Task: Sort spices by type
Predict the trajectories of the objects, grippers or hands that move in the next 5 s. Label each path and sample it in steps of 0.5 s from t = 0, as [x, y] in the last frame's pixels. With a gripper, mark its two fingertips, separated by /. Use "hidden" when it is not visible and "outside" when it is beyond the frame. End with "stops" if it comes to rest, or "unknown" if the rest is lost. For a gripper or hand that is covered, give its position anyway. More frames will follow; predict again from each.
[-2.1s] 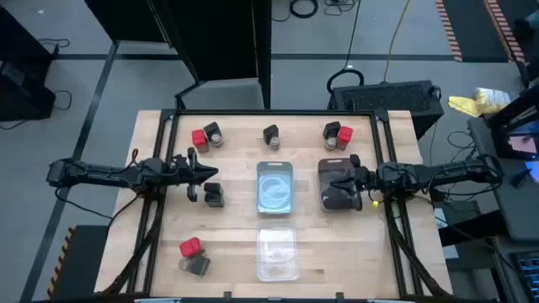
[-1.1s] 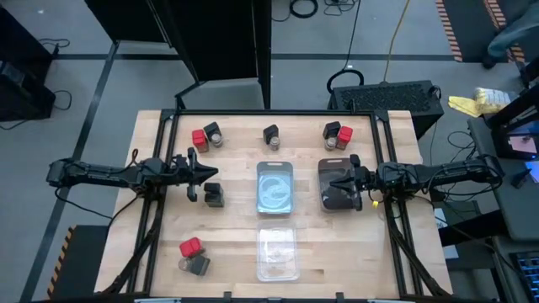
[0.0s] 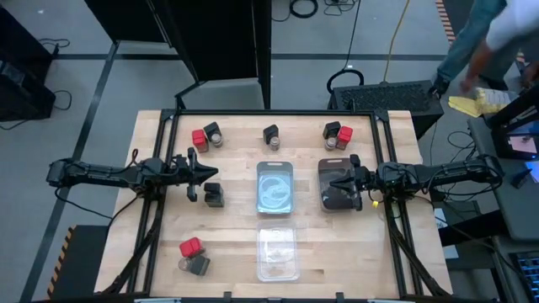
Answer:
yellow bag: [482, 103] [494, 91] [506, 68] [520, 27] hidden hidden hidden hidden hidden hidden hidden
robot's left gripper: [219, 171]/[219, 172] [219, 171]/[219, 172] [219, 170]/[219, 171] [218, 168]/[218, 169] [219, 175]/[219, 176] [224, 187]/[224, 189] [221, 189]/[221, 191] [219, 188]/[220, 196] [214, 197]/[213, 207] [215, 195]/[214, 206] [216, 193]/[215, 203]
robot's right gripper: [330, 184]/[330, 184] [330, 184]/[330, 184] [331, 177]/[331, 177] [335, 158]/[335, 158] [323, 171]/[323, 170] [303, 180]/[303, 177] [290, 189]/[291, 186] [277, 194]/[276, 189] [273, 200]/[272, 188] stops

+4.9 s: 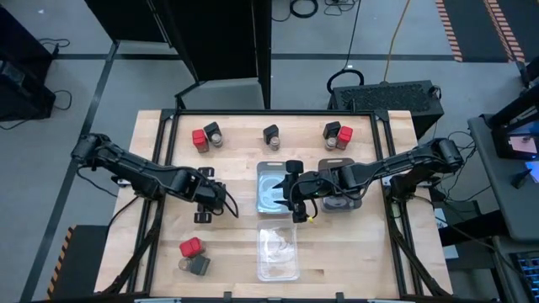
robot's left gripper: [216, 193]/[215, 203] [217, 193]/[216, 203] [217, 193]/[217, 204] [217, 194]/[218, 204] [217, 195]/[218, 205] [223, 191]/[223, 201] [229, 190]/[229, 200] [239, 179]/[242, 200] [228, 187]/[231, 205] [224, 189]/[225, 207] [225, 193]/[225, 207]

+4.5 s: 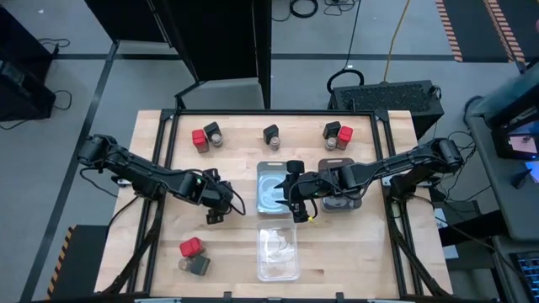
robot's left gripper: [224, 189]/[225, 207] [225, 193]/[225, 207] [224, 196]/[225, 203] [232, 187]/[233, 194] [261, 161]/[261, 168] [274, 165]/[273, 171] [273, 168]/[273, 174] [273, 166]/[273, 173] [274, 165]/[273, 172] [274, 160]/[273, 173] [277, 149]/[275, 163]
robot's right gripper: [276, 200]/[275, 188] [276, 200]/[275, 188] [276, 200]/[275, 188] [291, 183]/[292, 171] [304, 178]/[307, 167] stops

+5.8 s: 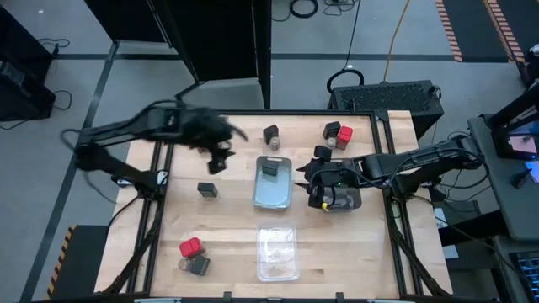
black-capped spice bottle: [270, 135] [270, 135] [270, 135] [270, 135] [270, 135] [270, 135] [270, 135] [270, 134] [270, 134] [269, 136] [264, 152]
robot's left gripper: [231, 138]/[234, 154] [207, 159]/[212, 172] [218, 184]/[217, 199] [217, 191]/[215, 206] [235, 155]/[239, 169] [264, 115]/[268, 126] [268, 120]/[273, 131] [267, 126]/[271, 136] [267, 126]/[270, 134] [268, 125]/[270, 131] [262, 117]/[264, 124]
robot's right gripper: [294, 183]/[296, 172] [283, 185]/[285, 174] [275, 184]/[278, 173] [265, 180]/[267, 169] [268, 181]/[271, 170] [291, 178]/[295, 168] [296, 190]/[299, 179] stops

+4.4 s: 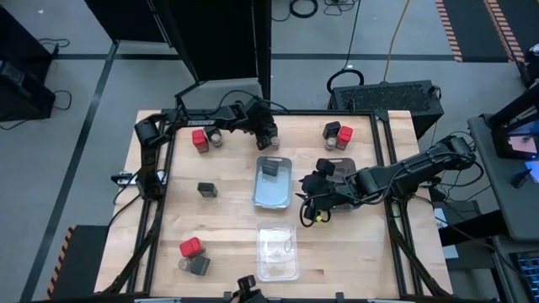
black-capped spice bottle: [269, 133] [265, 149] [260, 165] [262, 174] [267, 176] [269, 175] stops
robot's left gripper: [267, 127]/[270, 132] [264, 114]/[267, 120] [255, 151]/[254, 158] [263, 170]/[262, 178] [267, 171]/[265, 179] [270, 169]/[268, 176] [269, 166]/[268, 173] [269, 164]/[268, 171] [270, 162]/[269, 171] [268, 161]/[268, 170] [249, 155]/[249, 165]

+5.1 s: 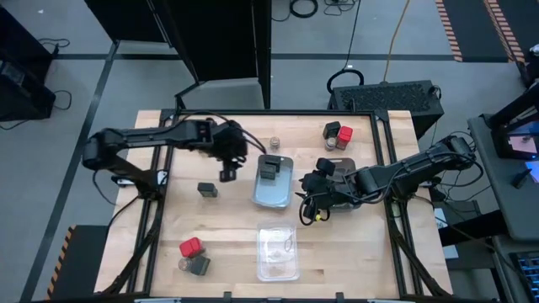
black-capped spice bottle: [331, 131] [331, 131] hidden [331, 131] [331, 131] [331, 131] [328, 128] [315, 130] [295, 143] [287, 151] [286, 153]
robot's left gripper: [241, 156]/[241, 166] [224, 138]/[226, 148] [233, 141]/[234, 151] [236, 137]/[237, 147] [237, 135]/[238, 145] [237, 136]/[238, 146] [237, 135]/[238, 145] [239, 138]/[240, 148] [253, 141]/[254, 151] [276, 146]/[277, 156] [287, 150]/[287, 160]
robot's right gripper: [296, 191]/[299, 181] [299, 159]/[305, 151] [311, 137]/[315, 128] [327, 129]/[326, 118] [331, 133]/[329, 122] [333, 131]/[332, 125] [333, 125]/[332, 119] [319, 129]/[318, 123] [297, 143]/[297, 137] [294, 153]/[294, 147] [292, 156]/[292, 150]

